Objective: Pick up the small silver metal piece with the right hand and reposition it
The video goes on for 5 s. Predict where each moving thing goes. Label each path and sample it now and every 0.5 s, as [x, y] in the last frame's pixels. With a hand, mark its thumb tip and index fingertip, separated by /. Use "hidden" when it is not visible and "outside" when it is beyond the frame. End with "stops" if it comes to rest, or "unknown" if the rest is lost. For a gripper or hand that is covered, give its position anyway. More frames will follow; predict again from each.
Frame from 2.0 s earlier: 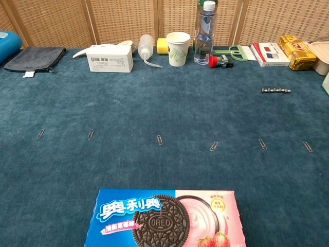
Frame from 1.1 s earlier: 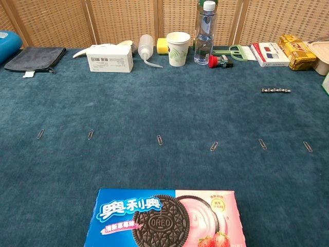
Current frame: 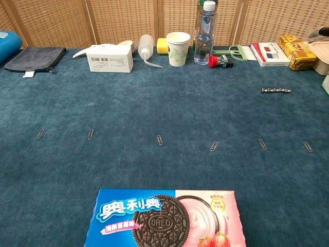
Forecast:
silver beaded magnetic rod: [276, 91] [276, 91] [276, 91] [276, 91] [276, 91] [276, 91] [276, 90] [275, 90] [273, 89] [270, 79] [270, 74]
right robot hand: [327, 74]/[309, 37] [306, 78]/[298, 63] [295, 79]/[298, 72] [286, 80]/[287, 77] [282, 85]/[283, 85] [282, 90]/[283, 88] [281, 92]/[282, 89] [280, 93]/[281, 89] [278, 91]/[279, 87] [276, 82]/[277, 78] [276, 76]/[276, 72]

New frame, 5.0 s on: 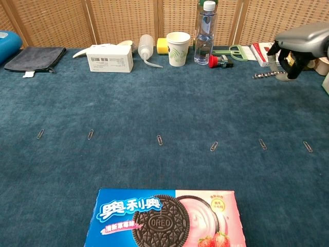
silver beaded magnetic rod: [270, 74] [314, 100] [320, 128] [320, 138] [318, 135] [293, 126] [270, 131] [272, 130] [256, 127] [238, 128] [233, 134]
metal paper clip: [308, 147] [308, 147] [308, 147] [308, 147] [306, 141] [280, 132] [259, 138] [261, 137] [244, 133] [227, 134] [222, 140]
metal paper clip: [263, 144] [263, 144] [263, 144] [263, 144] [263, 144] [263, 144] [263, 144] [263, 145] [245, 142] [228, 143] [225, 146]
metal paper clip: [214, 146] [214, 146] [214, 146] [214, 146] [214, 146] [214, 146] [214, 146] [214, 146] [214, 146] [214, 146] [222, 143]
right robot hand: [276, 76]/[276, 72] [324, 101]/[322, 96] [328, 128]/[328, 122] [328, 137]/[328, 131] [328, 134]/[326, 128] [302, 125]/[300, 120] [278, 129]/[277, 125] [279, 128]/[278, 123] [264, 126]/[263, 121] [245, 128]/[244, 123] [240, 134]/[239, 129]

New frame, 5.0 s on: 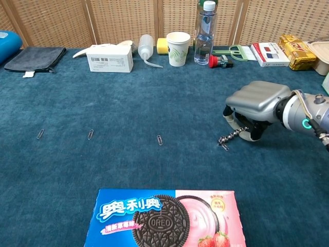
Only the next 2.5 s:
silver beaded magnetic rod: [233, 134] [233, 114] [249, 79] [252, 81] [246, 92] [245, 93]
metal paper clip: [222, 140] [221, 120] [234, 82] [239, 82] [232, 92] [231, 94]
metal paper clip: [225, 147] [227, 124] [240, 88] [243, 88] [236, 98] [235, 100]
metal paper clip: [223, 143] [222, 122] [236, 85] [241, 85] [236, 95] [235, 96]
right robot hand: [240, 134]/[239, 130] [241, 114]/[240, 109] [256, 80]/[255, 76] [259, 82]/[259, 79] [251, 82]/[244, 60] [283, 53]/[275, 16]

